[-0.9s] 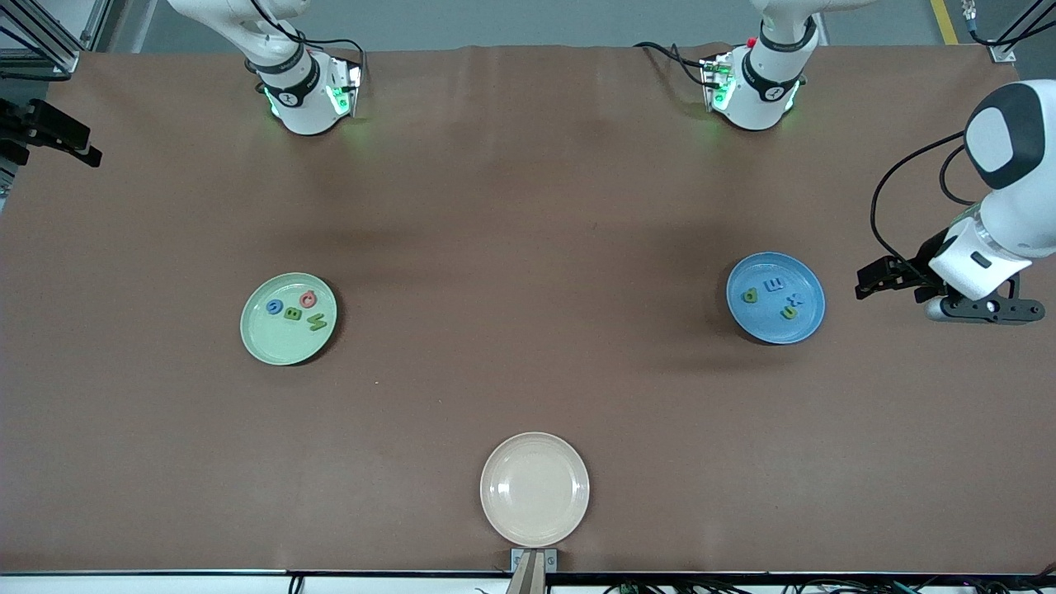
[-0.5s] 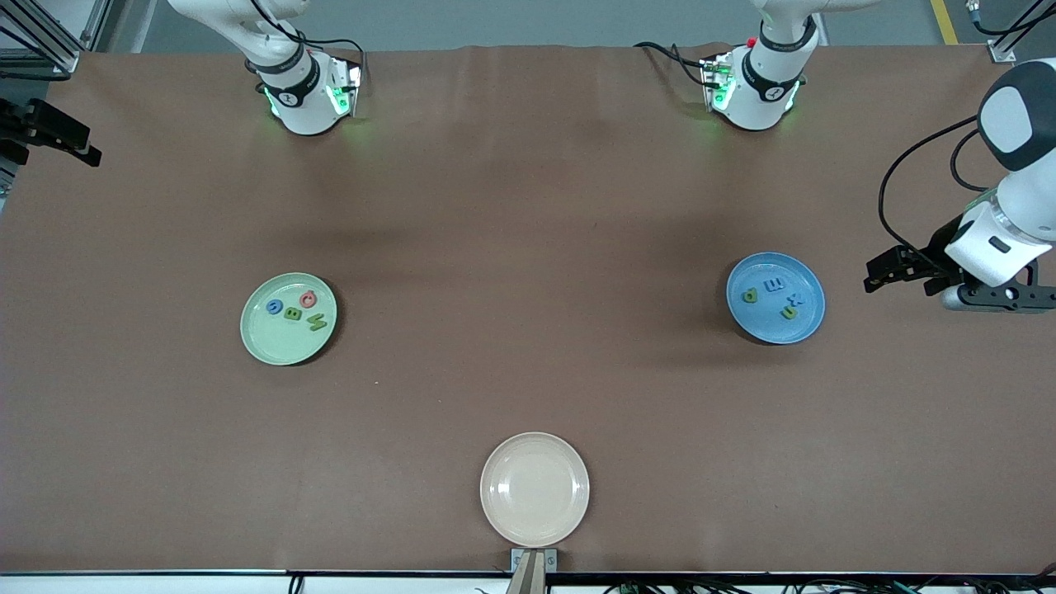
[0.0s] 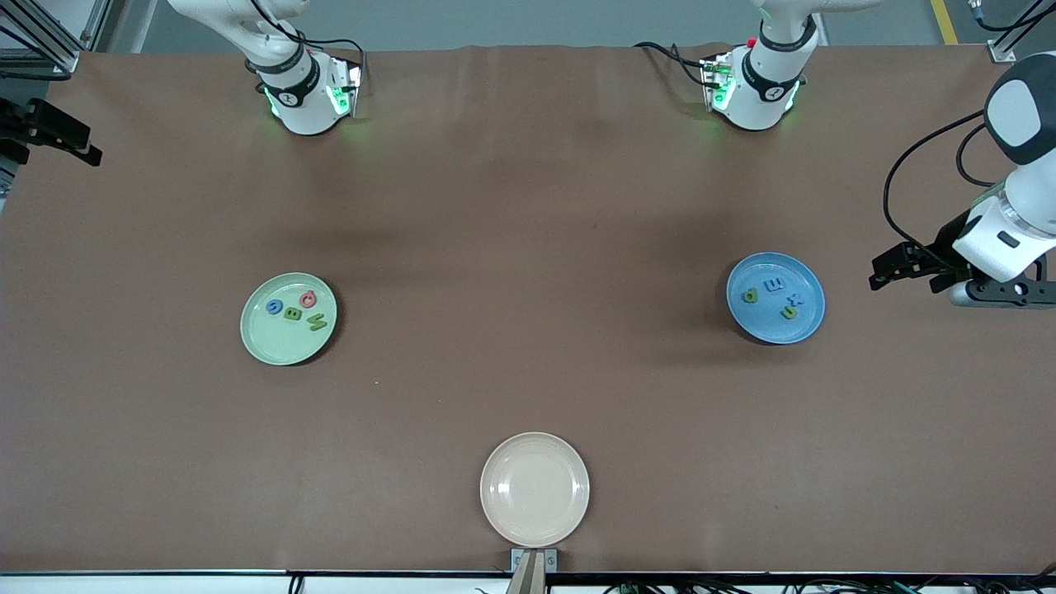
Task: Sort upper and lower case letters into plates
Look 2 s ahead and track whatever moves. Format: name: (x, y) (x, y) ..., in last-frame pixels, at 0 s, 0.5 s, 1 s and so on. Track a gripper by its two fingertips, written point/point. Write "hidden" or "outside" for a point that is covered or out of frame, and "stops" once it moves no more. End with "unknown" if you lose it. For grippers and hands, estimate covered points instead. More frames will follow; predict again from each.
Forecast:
robot's left gripper: (874, 287)/(930, 289) (862, 282)/(921, 286) (907, 262)/(973, 265) (947, 246)/(1023, 248) (934, 239)/(1008, 238)

